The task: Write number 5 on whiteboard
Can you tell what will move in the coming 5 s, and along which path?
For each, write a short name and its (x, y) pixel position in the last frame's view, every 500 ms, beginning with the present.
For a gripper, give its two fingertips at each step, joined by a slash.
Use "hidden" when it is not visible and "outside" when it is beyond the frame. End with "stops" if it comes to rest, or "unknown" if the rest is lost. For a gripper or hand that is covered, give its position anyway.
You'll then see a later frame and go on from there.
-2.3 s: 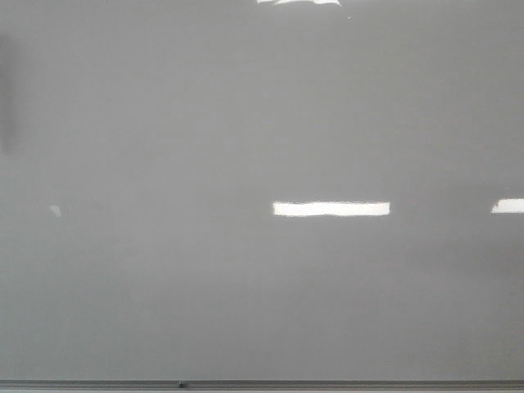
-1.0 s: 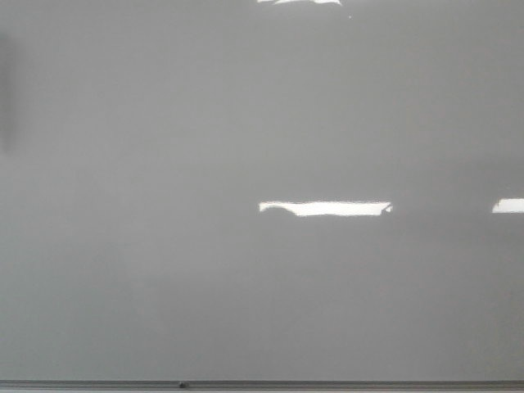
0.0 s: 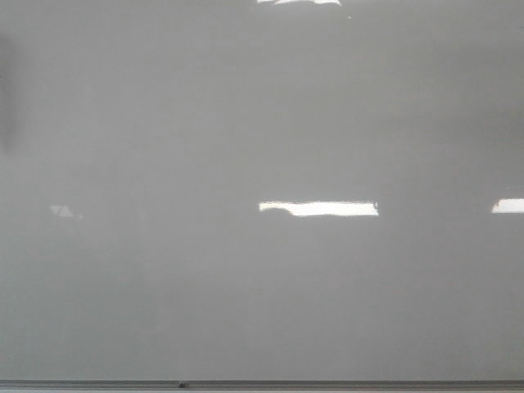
black whiteboard marker with taped magnet: hidden hidden hidden hidden hidden hidden hidden hidden (166, 36) (195, 46) (243, 62)
robot's left gripper: outside outside outside outside outside outside outside outside (58, 5)/(64, 9) (205, 60)/(207, 66) (228, 70)/(229, 77)
robot's right gripper: outside outside outside outside outside outside outside outside outside outside/(478, 5) (342, 17)/(338, 15)

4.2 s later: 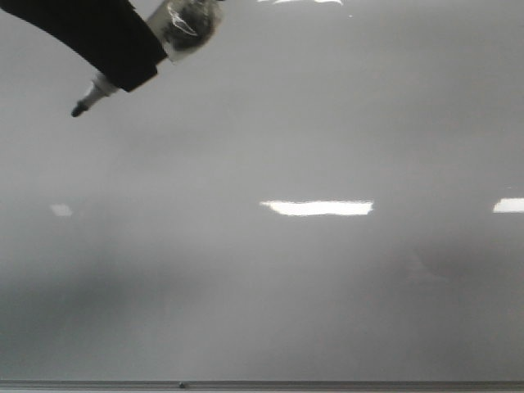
black whiteboard marker with taped magnet: (166, 36) (215, 52) (263, 69) (310, 64) (357, 45) (403, 26) (392, 29) (367, 38) (370, 79) (386, 73) (379, 61)
robot's left gripper: (132, 28)/(135, 32) (227, 69)/(228, 76) (228, 70)/(229, 77) (187, 5)/(198, 29) outside outside outside outside outside stops
robot's right gripper: outside (390, 18)/(380, 17) (340, 16)/(338, 15) (374, 21)/(373, 18) outside outside (423, 10)/(444, 10) (393, 4)/(414, 4) (381, 81)/(400, 77) (373, 129)/(390, 124) (410, 64)/(429, 59)

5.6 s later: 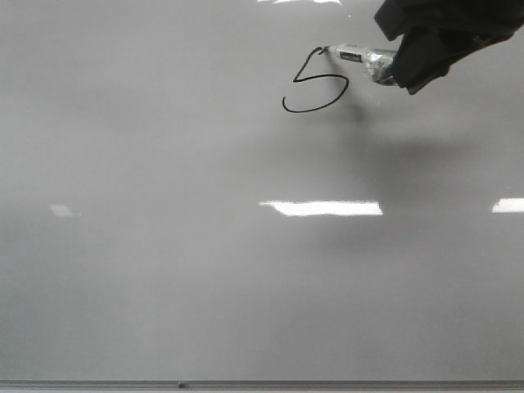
black whiteboard marker with taped magnet: (373, 61) (394, 25) (361, 28) (351, 41) (341, 53) (325, 49) (223, 31) hidden hidden hidden hidden
robot's left gripper: outside outside outside (259, 11)/(272, 41) (273, 24)/(278, 36) (272, 28)/(274, 36) (166, 5)/(170, 14) outside outside outside outside
robot's right gripper: (407, 69)/(426, 65) (426, 40)/(446, 36) (453, 31)/(457, 17) (442, 53)/(439, 35) (444, 54)/(440, 36) (466, 66)/(453, 18) outside outside outside outside outside

